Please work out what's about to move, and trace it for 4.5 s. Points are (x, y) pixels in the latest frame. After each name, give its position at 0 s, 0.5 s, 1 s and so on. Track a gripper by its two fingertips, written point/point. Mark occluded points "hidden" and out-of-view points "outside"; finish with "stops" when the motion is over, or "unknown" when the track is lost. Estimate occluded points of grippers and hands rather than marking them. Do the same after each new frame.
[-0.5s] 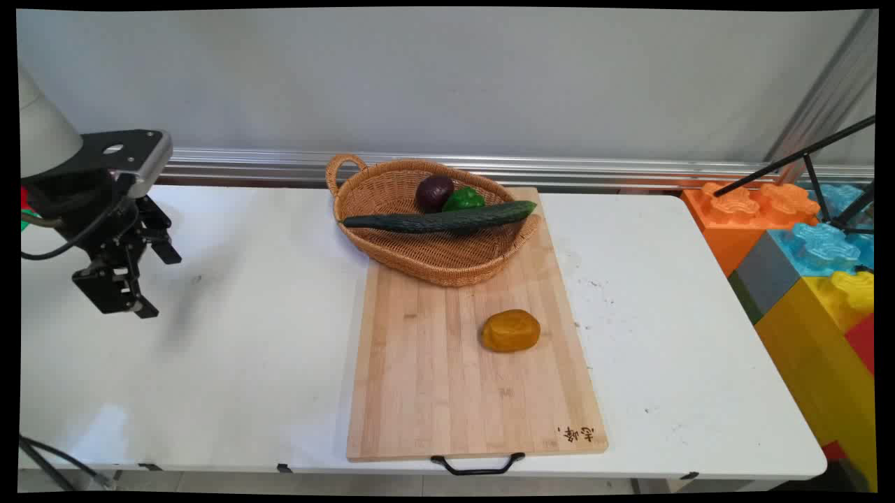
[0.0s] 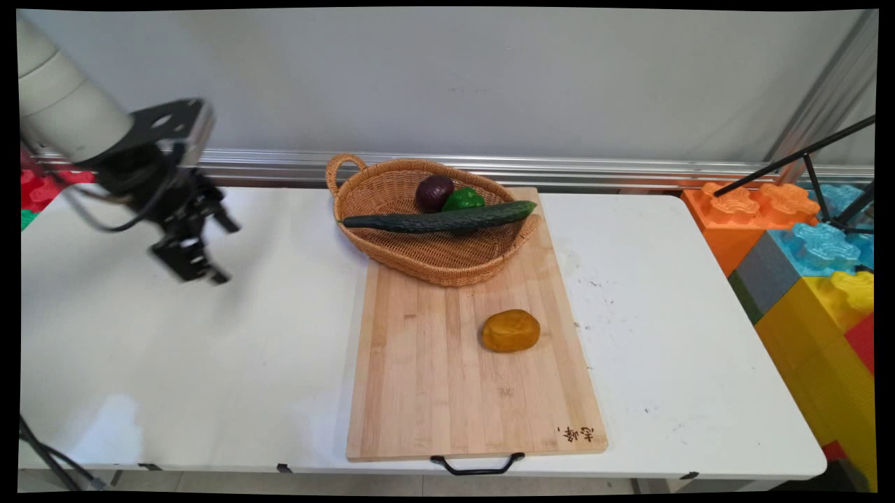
green cucumber: (439, 221) (439, 221) (439, 221) (439, 221) (439, 221) (442, 221) (452, 211) (461, 210) (447, 298) (434, 359)
black robot gripper: (222, 279)/(234, 229) (303, 262)/(310, 216) (384, 245)/(387, 204) (428, 244)/(433, 205) (436, 245)/(439, 207) (435, 235)/(436, 216) (442, 226)/(443, 206) (450, 225)/(451, 203) (436, 313)/(438, 289) (423, 376)/(425, 352)

